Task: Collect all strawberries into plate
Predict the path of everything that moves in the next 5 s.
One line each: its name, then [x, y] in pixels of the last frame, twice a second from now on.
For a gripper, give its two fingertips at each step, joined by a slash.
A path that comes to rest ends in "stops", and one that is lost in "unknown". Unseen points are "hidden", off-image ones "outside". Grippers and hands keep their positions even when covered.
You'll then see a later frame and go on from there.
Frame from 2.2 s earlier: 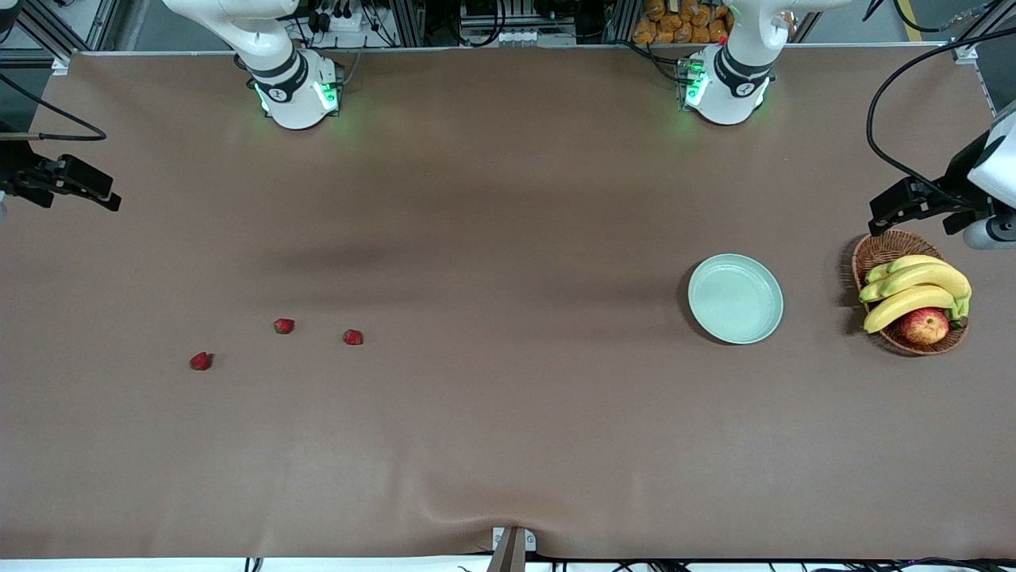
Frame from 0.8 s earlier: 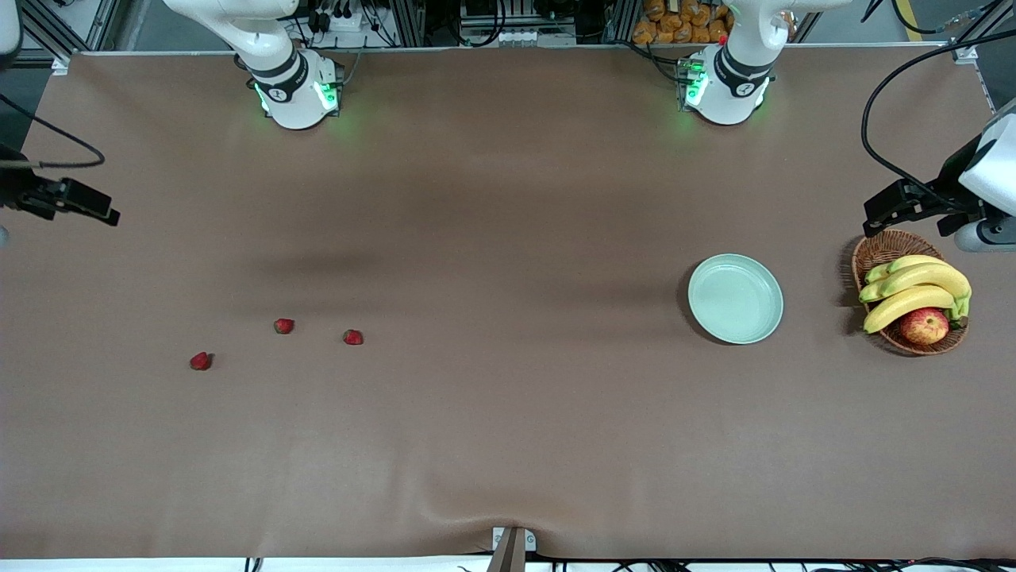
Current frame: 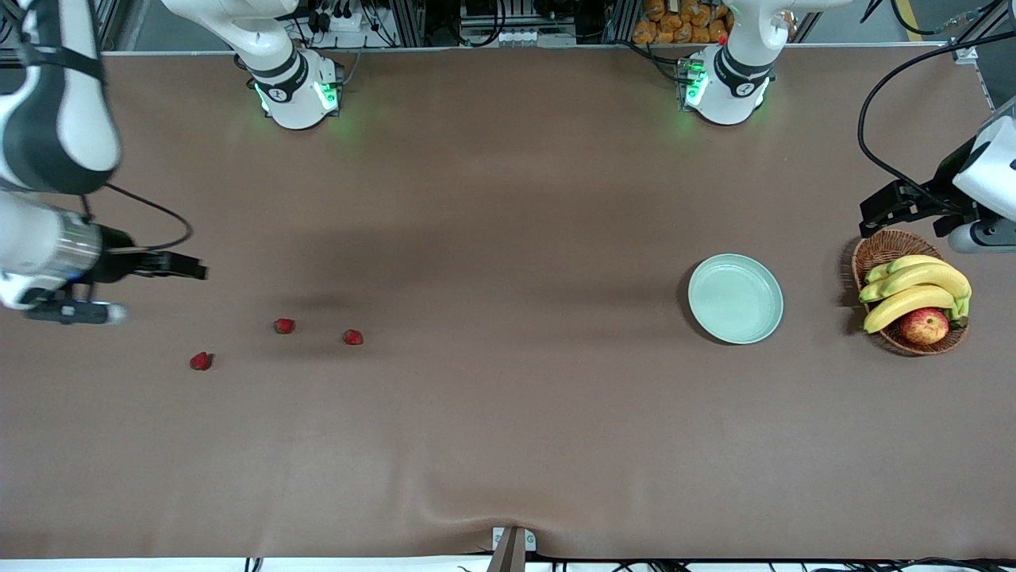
robot's right gripper: [154, 271]/[202, 273] [305, 307]/[352, 295] [336, 346]/[373, 319] [334, 360]/[365, 329] [334, 360]/[363, 328] [336, 359]/[364, 327] [339, 356]/[359, 333] [346, 352]/[356, 342] [393, 348]/[405, 340] [462, 329]/[476, 324] [532, 303]/[546, 300]

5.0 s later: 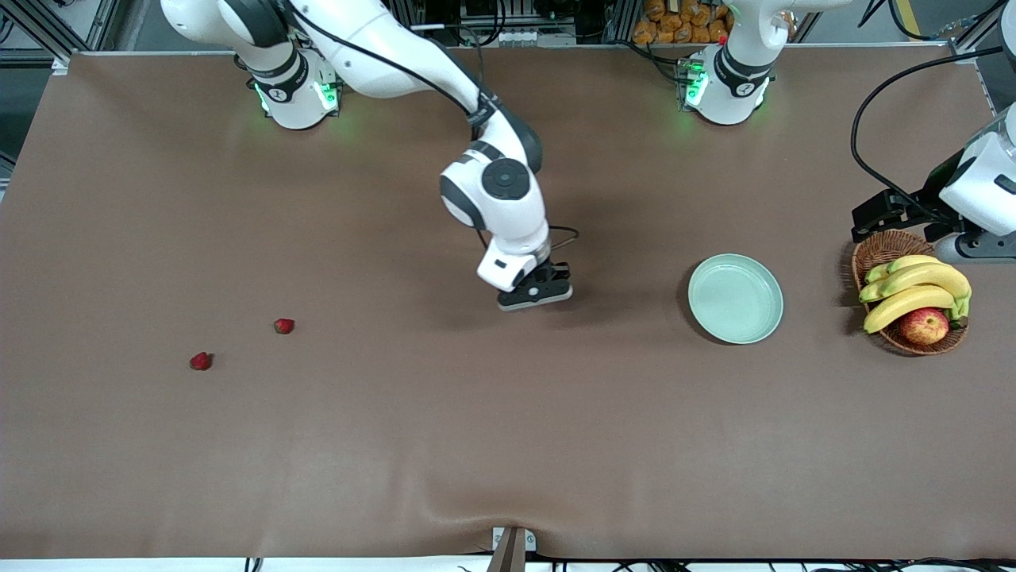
robot's left gripper: [859, 241]/[925, 240] [855, 245]/[920, 244] [854, 246]/[919, 245] [835, 252]/[898, 252] [764, 275]/[821, 275] [685, 286]/[738, 287] [599, 310]/[646, 314] [551, 317]/[594, 321] [554, 320]/[589, 323] [557, 316]/[586, 319] [561, 315]/[580, 316]
robot's right gripper: [533, 303]/[547, 300] [563, 316]/[577, 313] [555, 319]/[586, 314] [468, 335]/[514, 334] [296, 357]/[344, 369] [236, 359]/[280, 376] [243, 339]/[282, 357] [252, 325]/[286, 346] [259, 318]/[291, 341] [261, 316]/[292, 338] [270, 316]/[298, 337]

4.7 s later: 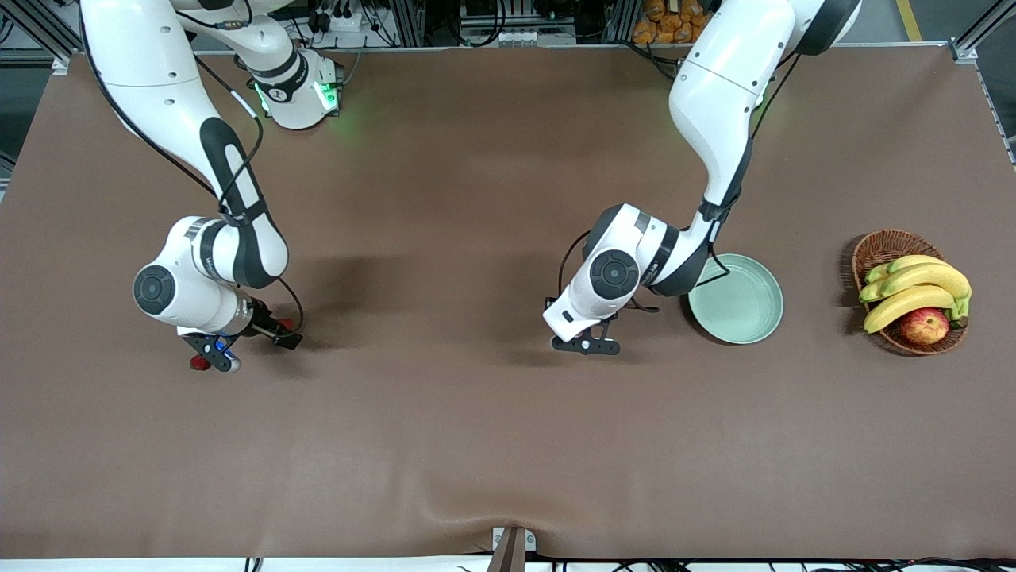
red strawberry: [284, 326] [285, 326] [287, 327] [294, 328] [335, 332] [417, 335] [501, 338] hidden hidden hidden hidden
robot's left gripper: [558, 315]/[584, 318] [564, 315]/[578, 316] [576, 313]/[591, 314] [633, 305]/[649, 305] [693, 298]/[709, 299] [731, 305]/[745, 308] [725, 308]/[741, 312] [718, 309]/[759, 318] [726, 320]/[770, 329] [705, 328]/[749, 339] [676, 335]/[722, 347]
robot's right gripper: [268, 316]/[297, 339] [269, 315]/[298, 337] [274, 319]/[296, 335] [282, 326]/[292, 333] [329, 332]/[339, 340] [419, 330]/[428, 338] [509, 331]/[518, 338] [545, 347]/[554, 355] [559, 347]/[567, 353] [562, 341]/[573, 349] [551, 338]/[578, 356]

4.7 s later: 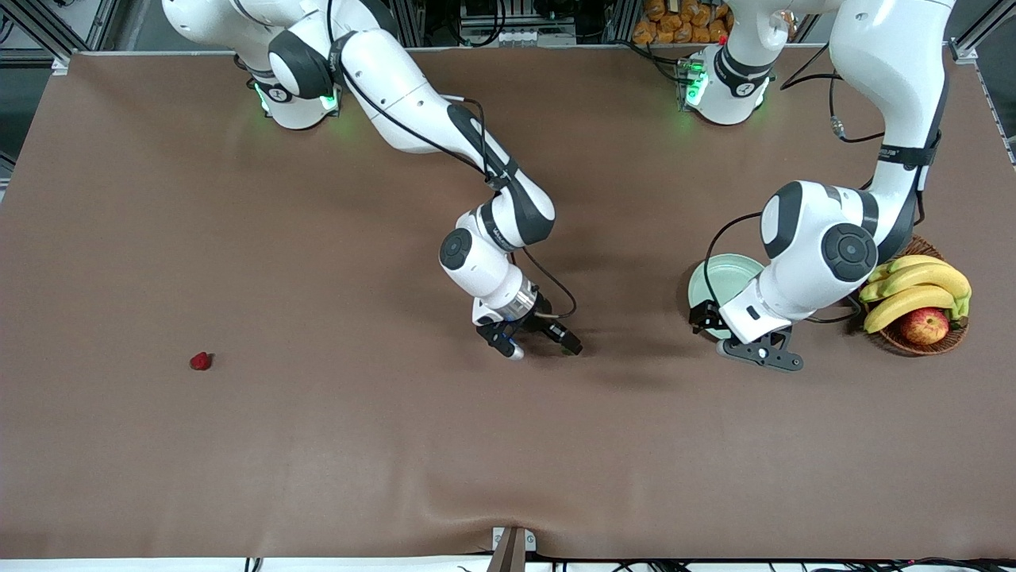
robot's left gripper: [696, 332]/[741, 343] [650, 333]/[696, 345] [583, 336]/[627, 348] [552, 343]/[593, 355] [550, 345]/[582, 356] [546, 342]/[574, 352] [552, 345]/[570, 351] [566, 354]/[579, 358] [635, 348]/[649, 353] [675, 315]/[690, 318] [702, 304]/[716, 307]
robot's right gripper: [559, 337]/[579, 350] [537, 350]/[564, 369] [458, 353]/[489, 377] [321, 349]/[357, 372] [195, 357]/[232, 375] [151, 372]/[188, 383] [173, 376]/[210, 385] [186, 365]/[225, 373] [184, 358]/[221, 366] [193, 360]/[215, 365] [191, 359]/[205, 362]

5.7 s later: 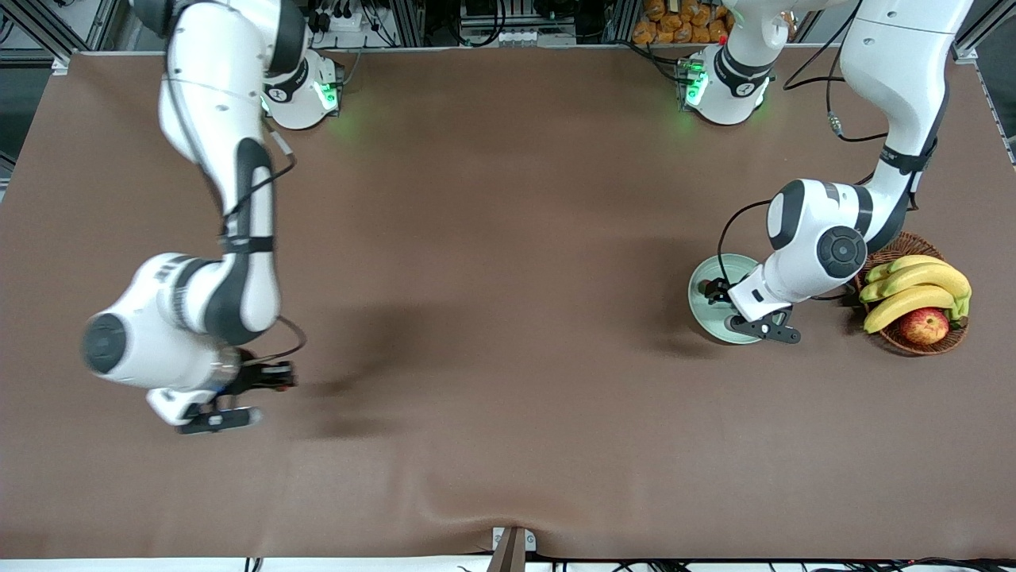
robot's left gripper: [712, 303]/[746, 311] [711, 316]/[753, 327] [709, 330]/[753, 343] [695, 329]/[740, 343] [656, 327]/[700, 339] [639, 331]/[683, 343] [572, 326]/[615, 339] [539, 328]/[577, 342] [548, 334]/[579, 346] [548, 333]/[576, 344] [556, 337]/[566, 341]
robot's right gripper: [274, 384]/[289, 382] [399, 368]/[414, 364] [489, 351]/[503, 350] [543, 336]/[557, 336] [552, 328]/[573, 327] [516, 349]/[558, 347] [420, 361]/[467, 361] [301, 346]/[350, 345] [201, 296]/[255, 295] [117, 256]/[176, 253] [100, 223]/[163, 220]

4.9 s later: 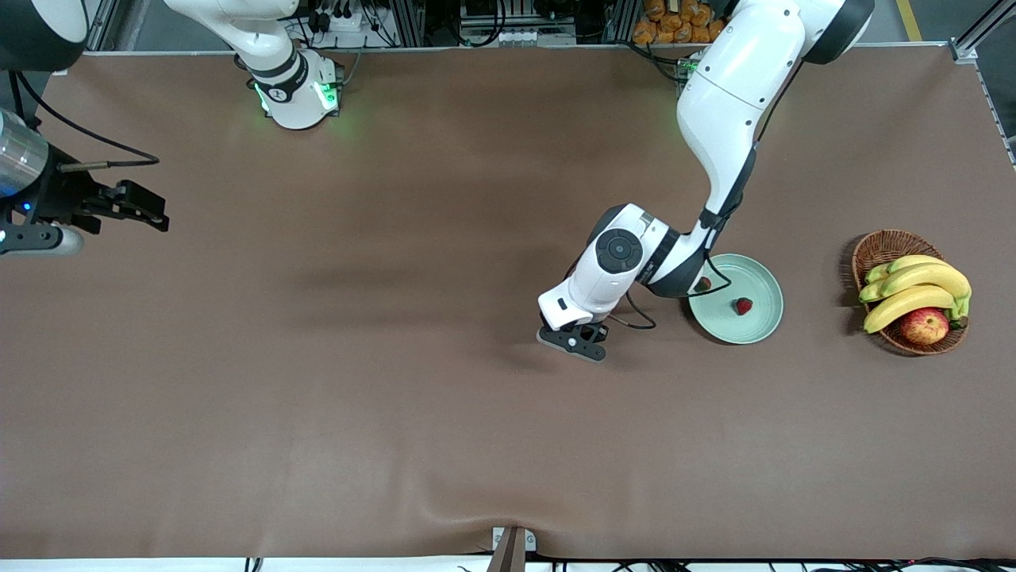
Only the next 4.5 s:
robot's left gripper: [553, 336]/[569, 342] [561, 340]/[570, 343] [614, 341]/[625, 345] [684, 320]/[695, 323] [716, 316]/[728, 320] [702, 315]/[743, 328] [714, 343]/[760, 357] [724, 354]/[772, 368] [761, 369]/[815, 382] [797, 316]/[860, 326]
robot's right gripper: [103, 229]/[166, 227] [96, 211]/[159, 211] [74, 206]/[138, 207] [66, 204]/[130, 206] [58, 204]/[122, 207] [47, 202]/[112, 206] [53, 205]/[116, 208] [59, 207]/[120, 210] [51, 205]/[113, 209] [51, 205]/[113, 208]

